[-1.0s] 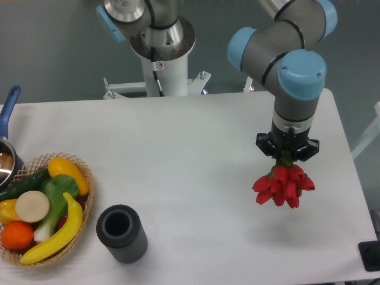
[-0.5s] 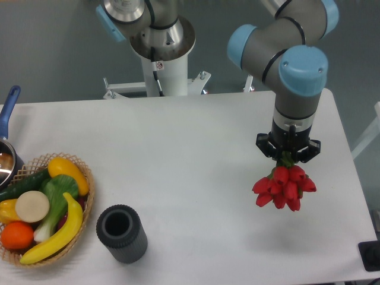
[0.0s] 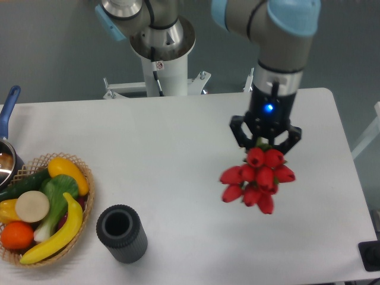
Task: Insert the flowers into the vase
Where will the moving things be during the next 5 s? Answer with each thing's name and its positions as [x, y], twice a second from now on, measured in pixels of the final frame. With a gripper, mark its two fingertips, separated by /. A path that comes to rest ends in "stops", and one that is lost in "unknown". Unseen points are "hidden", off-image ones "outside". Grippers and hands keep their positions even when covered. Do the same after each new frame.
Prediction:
red tulip bouquet: [258, 177] [233, 174] [176, 172] [119, 170] [110, 187] [100, 203] [99, 215] [104, 217] [105, 215] [100, 212] [94, 207]
gripper: [258, 161]/[258, 161] [228, 171]/[228, 171] [201, 189]/[200, 188] [122, 182]/[121, 180] [109, 205]/[108, 203] [101, 219]/[100, 218] [102, 226]/[101, 224] [110, 224]/[107, 220] [115, 230]/[106, 212] [130, 238]/[111, 205] [154, 214]/[129, 185]

